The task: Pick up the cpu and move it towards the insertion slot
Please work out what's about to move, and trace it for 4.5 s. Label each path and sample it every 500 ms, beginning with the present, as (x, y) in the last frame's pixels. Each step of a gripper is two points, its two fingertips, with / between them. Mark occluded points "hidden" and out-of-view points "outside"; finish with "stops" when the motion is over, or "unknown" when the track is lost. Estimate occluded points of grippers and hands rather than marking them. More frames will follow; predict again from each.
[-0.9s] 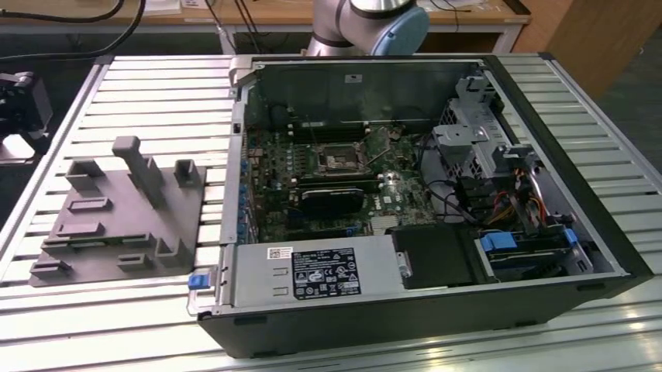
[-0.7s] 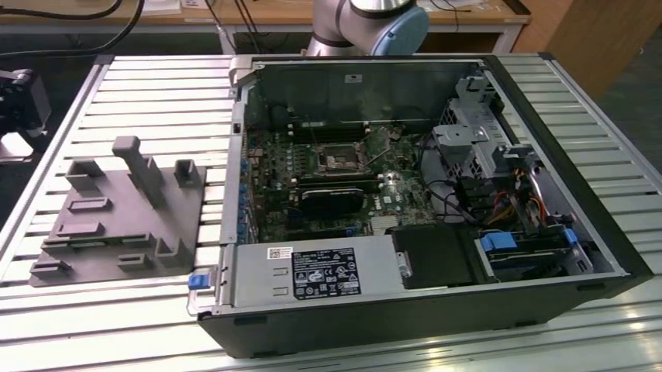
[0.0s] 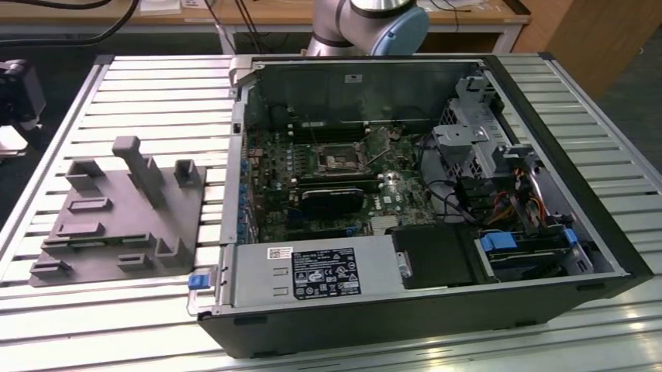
silver square CPU: (6, 142) (4, 138) (6, 135) (11, 133) (10, 130) (16, 128) (25, 127) (39, 126) (55, 125) (64, 125)
gripper: (36, 142)/outside (33, 138)/outside (36, 137)/outside (43, 136)/(1, 137) (41, 131)/outside (44, 129)/(2, 131) (55, 129)/(13, 130) (70, 128)/(28, 130) (84, 128)/(43, 129) (98, 127)/(57, 128)

